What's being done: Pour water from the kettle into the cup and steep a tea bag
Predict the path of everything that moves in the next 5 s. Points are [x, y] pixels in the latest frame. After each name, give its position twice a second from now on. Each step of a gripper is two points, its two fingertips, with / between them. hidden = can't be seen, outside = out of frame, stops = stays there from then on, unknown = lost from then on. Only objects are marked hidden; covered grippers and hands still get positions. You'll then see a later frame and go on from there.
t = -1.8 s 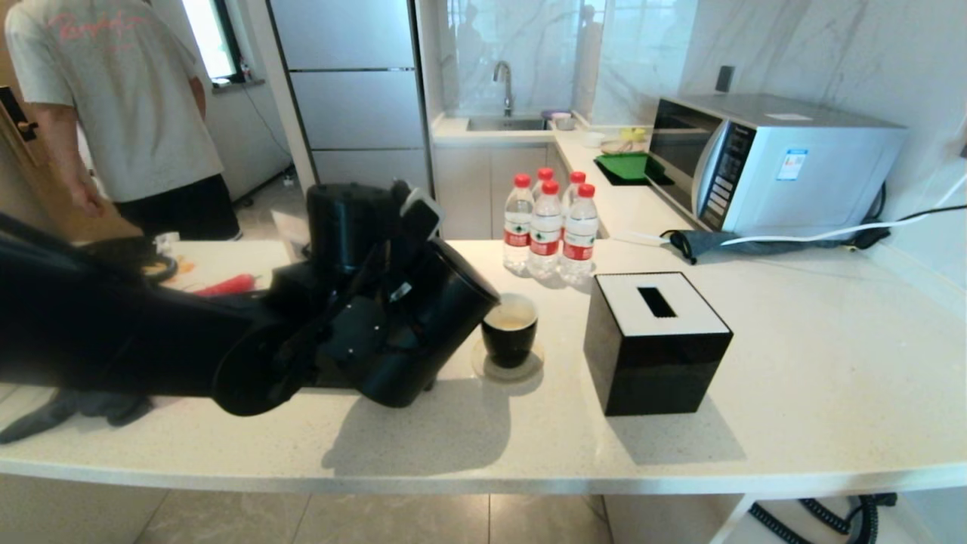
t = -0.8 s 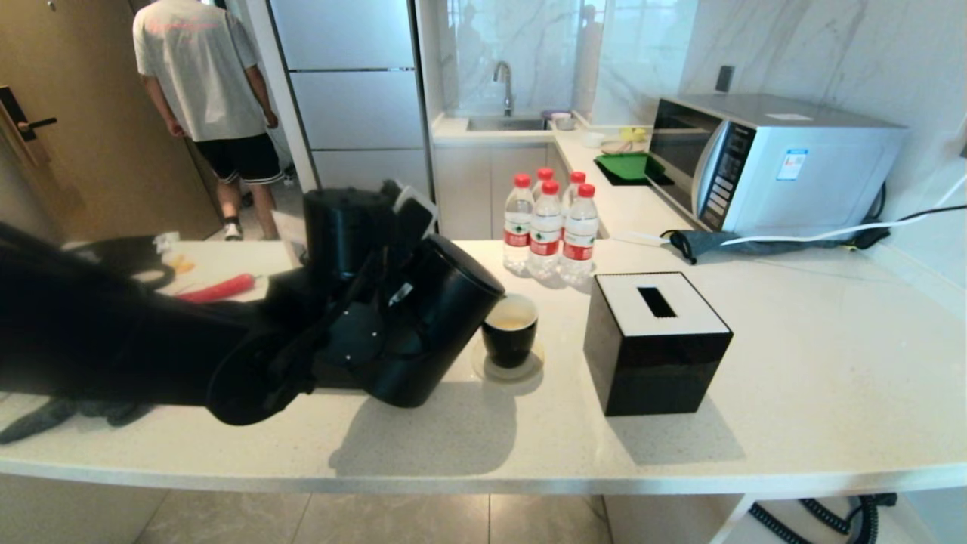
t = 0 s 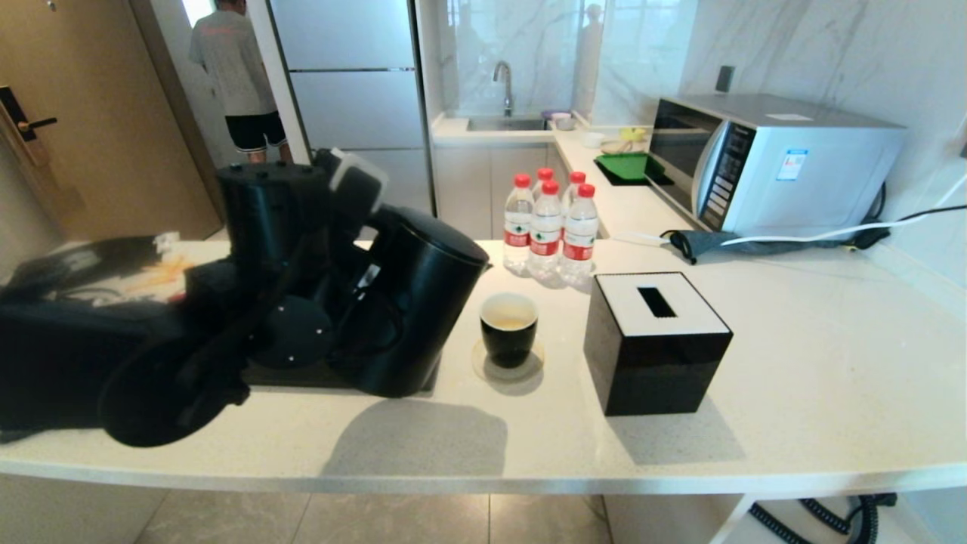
black electric kettle: [403, 299] [338, 286] [272, 273] [211, 263] [219, 280] [227, 298] [238, 300] [257, 299] [270, 297] [277, 296] [280, 295]
robot's left gripper: [313, 222]/[333, 231] [228, 216]/[254, 220] [144, 216]/[171, 217] [95, 234]/[121, 231] [107, 253]/[131, 249] [132, 289]/[153, 286] [144, 279]/[163, 275] [168, 277]/[187, 274] [186, 279]/[204, 276] [200, 279]/[216, 276] [204, 280]/[219, 277]

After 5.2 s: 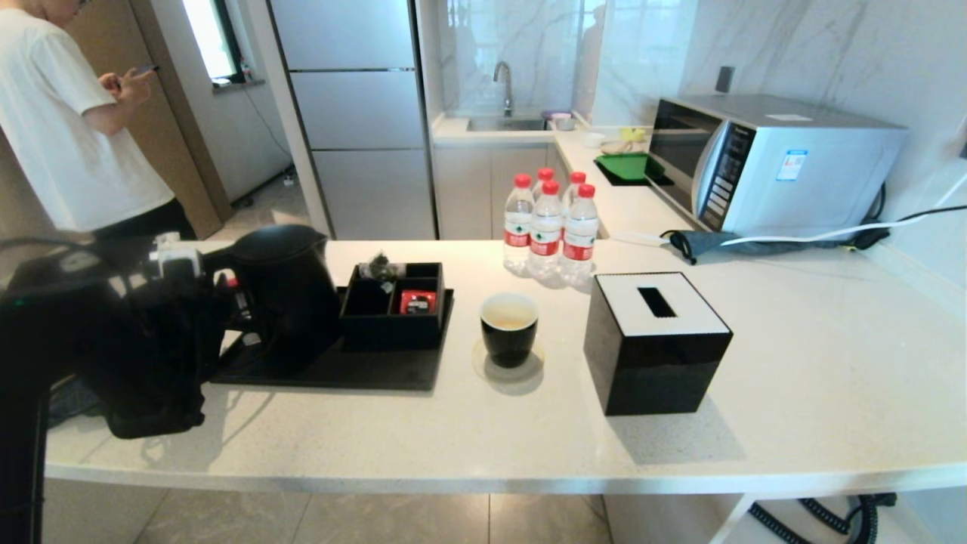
robot's left gripper: [204, 280]/[220, 277] [204, 281]/[219, 278] [205, 281]/[220, 278] [192, 284]/[233, 276] [182, 287]/[241, 275] [172, 293]/[240, 280] [150, 312]/[228, 298] [132, 326]/[202, 313] [170, 322]/[172, 322] [252, 312]/[254, 312] [324, 319]/[326, 319]

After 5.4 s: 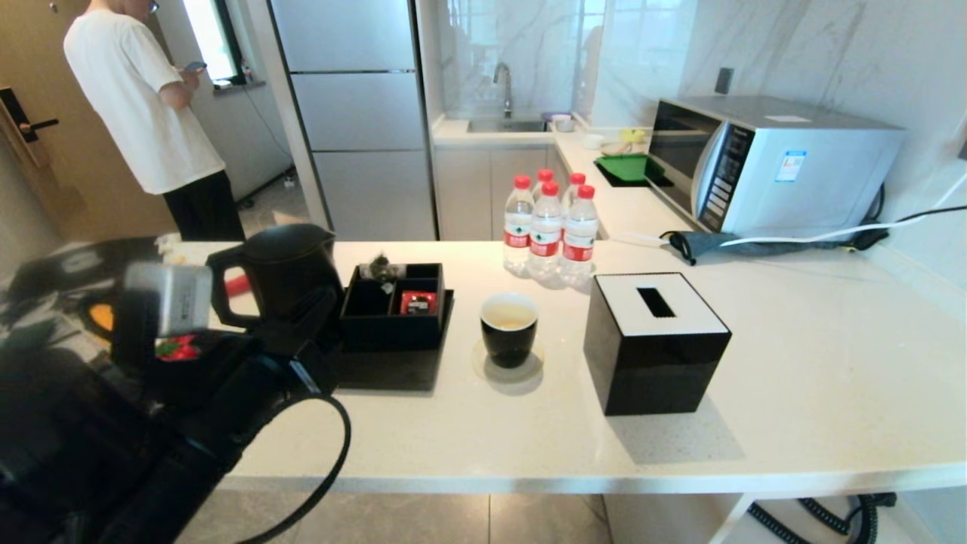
robot's left gripper: [325, 293]/[328, 293] [336, 265]/[338, 265] [356, 226]/[358, 225] [368, 228]/[369, 227] [360, 226]/[361, 225] [360, 230]/[361, 229] [352, 249]/[371, 226] [346, 266]/[379, 229] [347, 274]/[387, 235] stops

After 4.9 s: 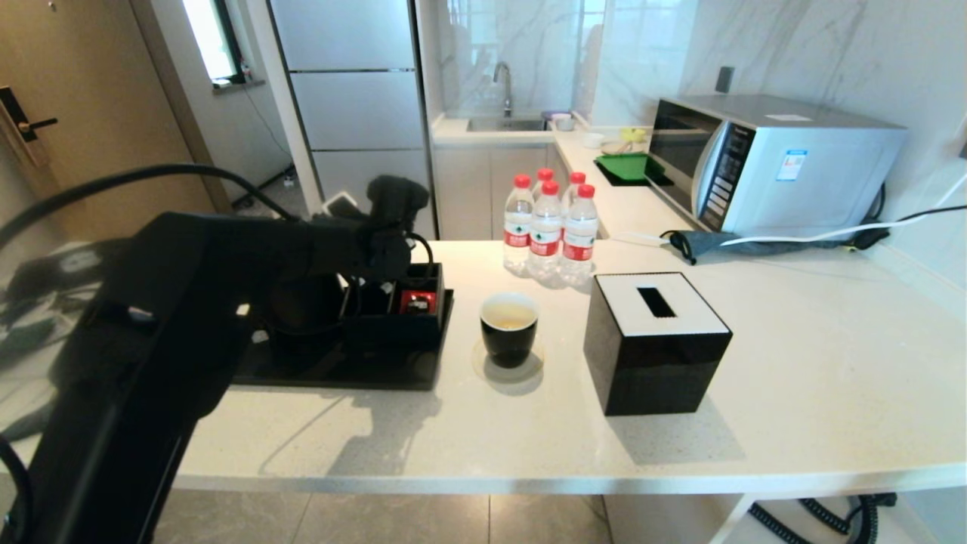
green pyramid tea bag: [382, 272] [382, 272] [382, 272] [382, 272] [380, 271] [373, 265] [365, 254] [359, 233] [349, 207] [344, 193] [349, 203]
robot's left gripper: [348, 270]/[393, 235] [350, 271]/[396, 237] [351, 272]/[396, 238] [363, 263]/[384, 247] [371, 252]/[372, 251] [364, 246]/[365, 245] [356, 229]/[357, 228] [354, 206]/[355, 205] [333, 183]/[335, 182] [332, 165]/[334, 163] [335, 178]/[337, 178]

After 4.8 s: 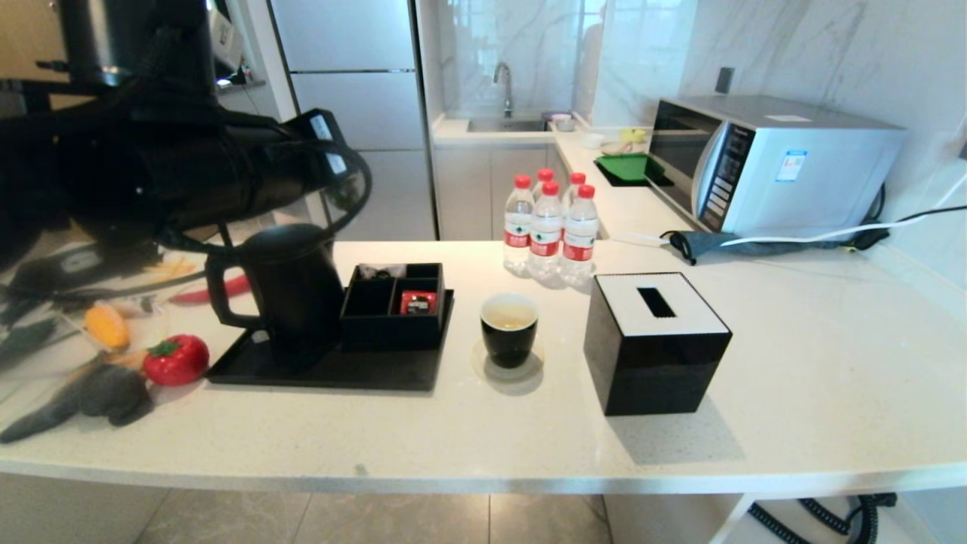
green pyramid tea bag: [345, 192] [358, 213] [381, 210] [408, 212] [435, 220] [453, 231] [460, 229] [467, 232] [469, 233] stops
robot's left gripper: [332, 162]/[334, 161] [355, 176]/[357, 175] [380, 181]/[382, 180] [399, 174]/[400, 174] [440, 173]/[442, 172] [453, 190]/[456, 189] [464, 186]/[466, 186] [469, 193]/[471, 192] [471, 195]/[473, 194] stops
robot's right gripper: outside outside outside outside outside outside outside outside outside [851, 347]/[852, 346] [701, 305]/[702, 304]

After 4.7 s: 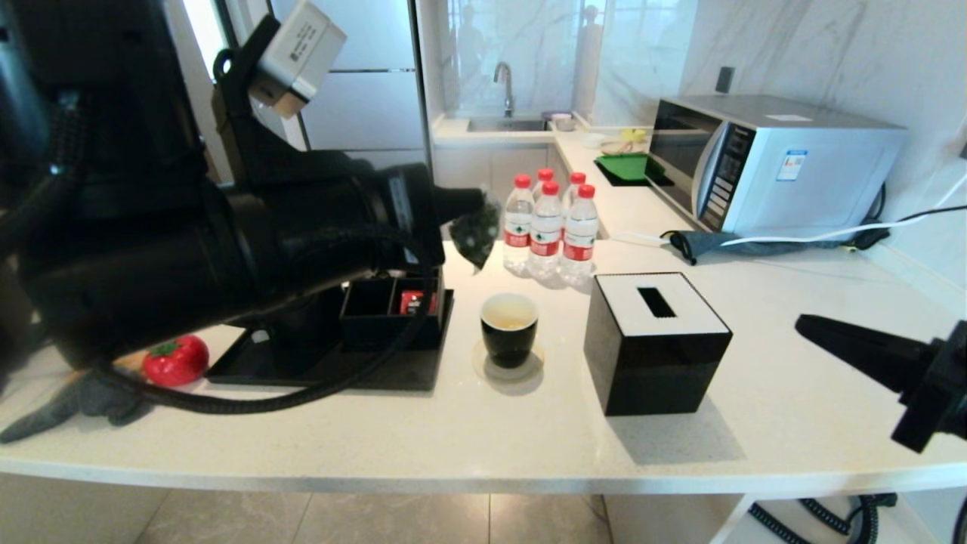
green pyramid tea bag: [474, 234] [477, 236] [479, 238] [486, 243] [494, 250] [494, 256] [492, 256] [491, 255] [492, 256] [494, 261] [496, 265]
robot's left gripper: [476, 195]/[478, 195] [478, 199]/[481, 199] [480, 202]/[483, 202] [489, 207]/[491, 206] [498, 211]/[501, 210] [497, 220]/[499, 220] [495, 218]/[497, 218] [494, 216]/[496, 216] [494, 217]/[496, 217] [498, 225]/[500, 225] [501, 228]/[503, 228]
robot's right gripper: [792, 325]/[793, 324] [657, 298]/[658, 297] [563, 315]/[576, 302] [505, 295]/[543, 262] [465, 282]/[516, 246] [452, 275]/[508, 238] [436, 297]/[496, 252] [441, 296]/[493, 256] [469, 273]/[471, 272] [470, 268]/[472, 267] [472, 263]/[473, 263]

